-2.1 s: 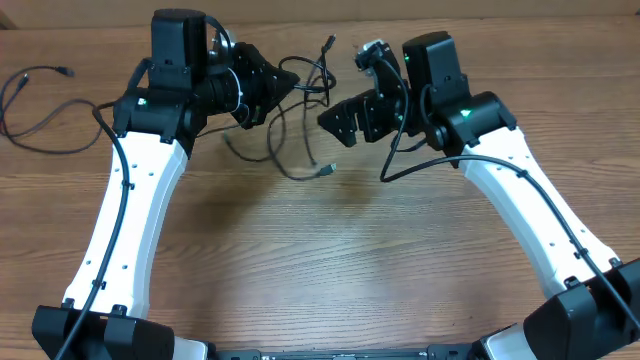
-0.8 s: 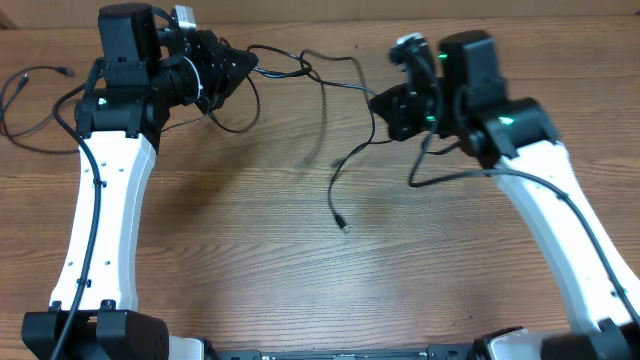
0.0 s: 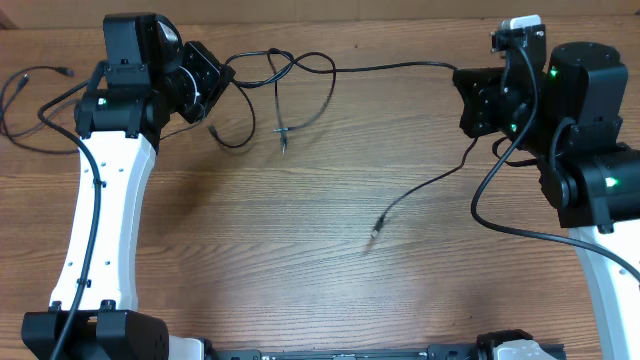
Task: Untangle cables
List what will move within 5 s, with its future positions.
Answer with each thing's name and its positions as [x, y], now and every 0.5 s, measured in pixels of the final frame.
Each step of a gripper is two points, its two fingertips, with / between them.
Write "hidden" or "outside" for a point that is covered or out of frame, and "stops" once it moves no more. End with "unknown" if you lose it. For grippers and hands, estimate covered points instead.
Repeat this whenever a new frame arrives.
thin black cable: [246, 96] [216, 98] [224, 104] [196, 86] [166, 66] [149, 68] [159, 81] stops
black USB cable with silver plug: [392, 116] [440, 96] [520, 128] [530, 147] [538, 164] stops
robot's left gripper: [229, 74]/[229, 74] [203, 74]/[203, 74] [196, 73]/[197, 73] [162, 58]/[163, 58] [134, 31]/[134, 30] [123, 45]/[123, 45] [170, 94]/[170, 94] [183, 79]/[205, 65] [210, 52]/[239, 40] [339, 65]/[376, 70] [414, 83]/[457, 106]
robot's right gripper: [458, 76]/[458, 76] [538, 66]/[538, 66] [565, 64]/[566, 65] [504, 76]/[504, 76] [460, 100]/[460, 100] [457, 104]/[459, 105] [456, 107]/[459, 108] [450, 104]/[464, 109] [436, 99]/[478, 114] [519, 108]/[563, 141] [586, 116]/[620, 159]

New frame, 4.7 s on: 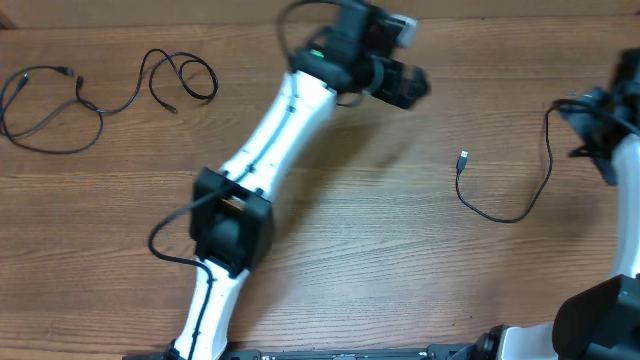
black USB cable with silver plug: [540, 168] [540, 168] [540, 168] [496, 146] [374, 170] [314, 174] [350, 150] [338, 161] [311, 224] [294, 266] [294, 266]
robot's left gripper: [389, 73]/[428, 88] [388, 77]/[432, 98] [306, 35]/[360, 48] [164, 13]/[229, 9] [44, 56]/[101, 24] [53, 72]/[102, 36] [90, 78]/[136, 47] [95, 83]/[140, 52] [109, 87]/[150, 54] [178, 110]/[219, 89] [215, 157]/[260, 147]
robot's right gripper: [577, 117]/[609, 163] [562, 130]/[598, 165] [535, 149]/[553, 162] [479, 150]/[479, 150] [326, 131]/[326, 131] [340, 123]/[340, 123] [345, 120]/[345, 120] [328, 122]/[328, 122] [339, 123]/[342, 121] [352, 112]/[368, 106] [373, 101]/[417, 93]

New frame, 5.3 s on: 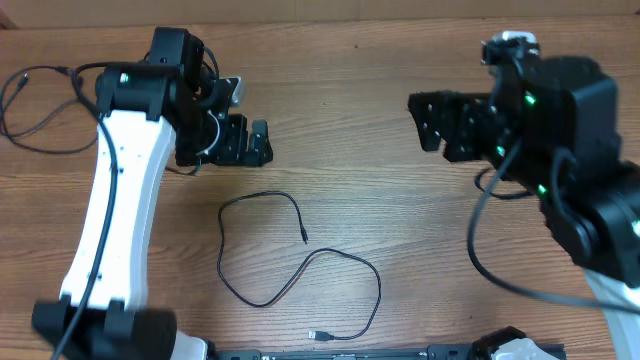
black USB cable with silver plug: [294, 266] [294, 266] [294, 266] [294, 266] [297, 252] [290, 214] [265, 144] [122, 152] [100, 146] [118, 174] [119, 203]
robot's left gripper: [220, 160]/[270, 158] [254, 209]/[304, 235] [271, 254]/[315, 268] [292, 286]/[329, 300] [309, 287]/[309, 287] [293, 200]/[293, 200] [253, 131]/[253, 131] [77, 138]/[78, 138] [82, 117]/[82, 117] [79, 146]/[79, 146] [79, 190]/[80, 189]
robot's right gripper: [413, 103]/[462, 101] [434, 131]/[490, 128] [418, 124]/[478, 123] [401, 109]/[460, 109] [397, 106]/[455, 107] [399, 104]/[458, 105] [395, 99]/[451, 108] [359, 106]/[408, 116] [350, 108]/[398, 118] [349, 106]/[397, 116] [352, 102]/[400, 112]

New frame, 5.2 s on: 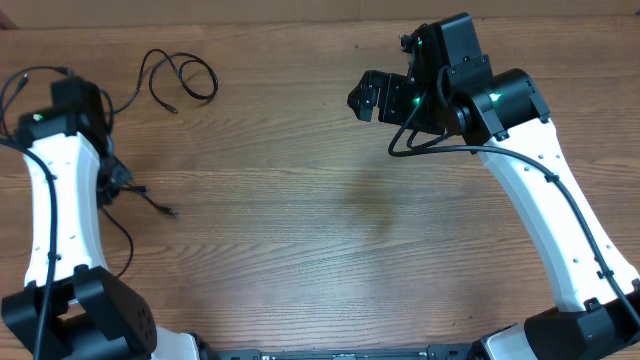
black USB cable with silver plug: [118, 214] [110, 220] stops
robot's left gripper: [94, 206]/[94, 206] [118, 226]/[125, 220] [72, 205]/[115, 172] [71, 156]/[116, 117] [85, 193]/[143, 163] [114, 253]/[170, 224] [141, 256]/[199, 241] [171, 231]/[227, 235] [192, 211]/[243, 220] stops

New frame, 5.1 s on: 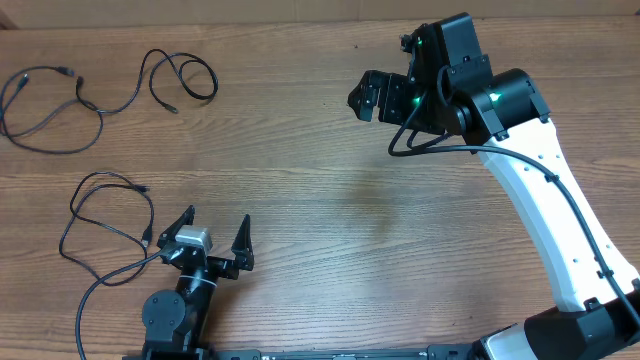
robot's right gripper: [353, 101]/[401, 111] [353, 101]/[401, 111] [367, 115]/[418, 120] [447, 110]/[497, 127] [459, 103]/[513, 111] [464, 179]/[520, 175] [452, 200]/[505, 192] [446, 203]/[497, 192] [437, 211]/[488, 195] stops

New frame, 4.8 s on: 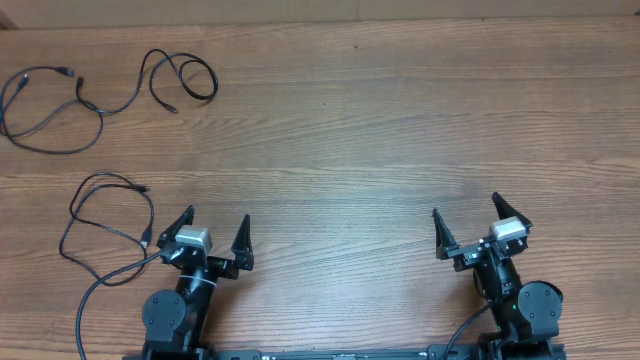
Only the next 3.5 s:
robot's left gripper: [195, 209]/[245, 215] [180, 211]/[233, 212] stops

